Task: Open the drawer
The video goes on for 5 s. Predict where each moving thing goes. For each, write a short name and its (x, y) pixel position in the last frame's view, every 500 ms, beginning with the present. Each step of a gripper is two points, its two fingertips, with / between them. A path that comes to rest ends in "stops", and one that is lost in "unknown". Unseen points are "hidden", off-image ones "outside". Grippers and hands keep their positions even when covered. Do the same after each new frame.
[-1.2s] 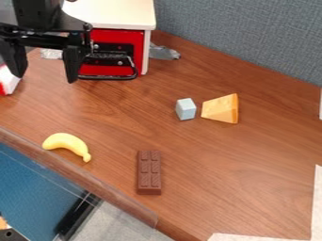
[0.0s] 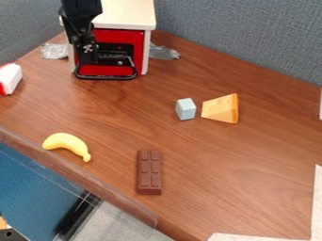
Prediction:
red drawer with black handle: (107, 53) (107, 53) (107, 53) (107, 53) (107, 53) (109, 57) (110, 62) (110, 67) (110, 71) (109, 75) (108, 77)
black robot gripper: (85, 54)/(88, 64) (90, 62)/(92, 76) (96, 69)/(96, 89) (98, 75)/(99, 92) (99, 80)/(100, 90) (100, 85)/(101, 97) (100, 94)/(101, 106) (98, 105)/(99, 118) (97, 114)/(97, 128) (95, 121)/(95, 135) (91, 119)/(90, 134)

